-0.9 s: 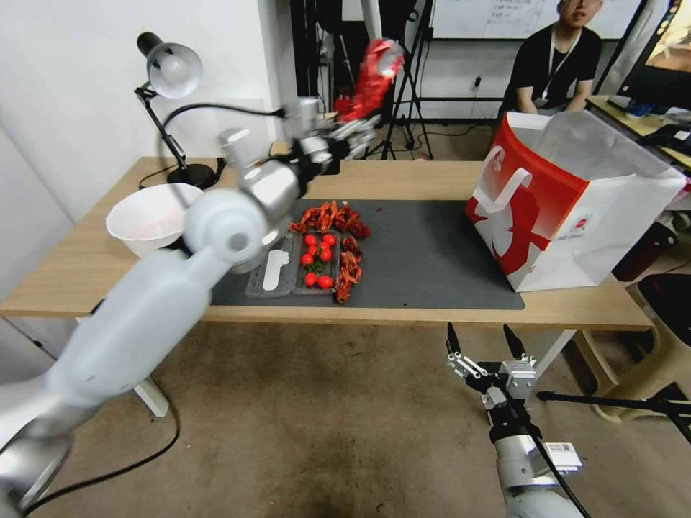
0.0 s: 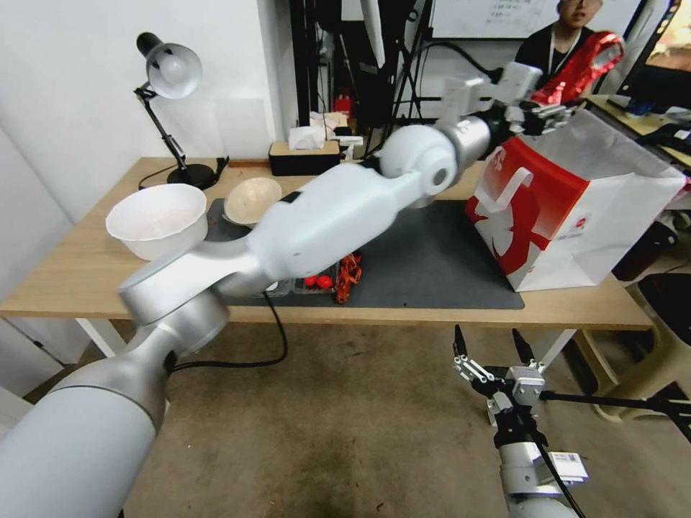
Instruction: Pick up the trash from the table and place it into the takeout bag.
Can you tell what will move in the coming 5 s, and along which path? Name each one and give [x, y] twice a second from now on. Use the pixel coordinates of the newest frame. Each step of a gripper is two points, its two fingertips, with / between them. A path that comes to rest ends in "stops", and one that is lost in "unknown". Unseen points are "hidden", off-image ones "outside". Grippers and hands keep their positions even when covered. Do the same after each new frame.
red foil wrapper: [581, 70] [594, 103] hidden hidden hidden hidden hidden hidden hidden hidden hidden
robot's left gripper: [561, 77]/[595, 83] [575, 100]/[604, 114] [567, 105]/[594, 130] [544, 85]/[590, 121] [480, 102]/[527, 130] [378, 143]/[420, 162] [282, 186]/[328, 202] [234, 222]/[283, 231] [244, 233]/[286, 226] [250, 239]/[277, 211] [247, 230]/[268, 200]
robot's right gripper: [523, 320]/[466, 316] [527, 323]/[470, 318] [525, 322]/[469, 318] [523, 322]/[467, 318] [522, 323]/[466, 319] [521, 317]/[465, 315] [517, 321]/[461, 318] [508, 323]/[453, 322] stops

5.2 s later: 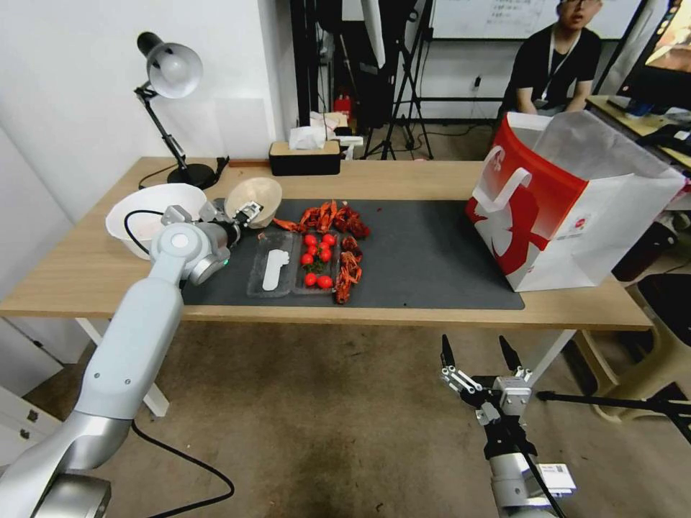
beige paper bowl: [253, 202] [254, 202] [286, 167] [373, 89] [509, 74] [590, 85] [591, 118] hidden hidden hidden hidden
robot's left gripper: [254, 229]/[271, 203] [262, 219]/[268, 210] [277, 185]/[277, 185] [355, 112]/[355, 112] [472, 77]/[472, 77] [557, 88]/[557, 88] [546, 108]/[547, 109] [531, 100]/[555, 133] [410, 126]/[454, 156] [243, 188]/[294, 201] [202, 267]/[255, 271]
robot's right gripper: [509, 326]/[453, 325] [510, 326]/[453, 324] [509, 326]/[452, 325] [511, 329]/[455, 327] [516, 334]/[458, 330] [520, 337]/[462, 333] [522, 338]/[464, 333] [520, 338]/[462, 333] [512, 338]/[455, 335] [502, 334]/[445, 334] [511, 325]/[452, 326]

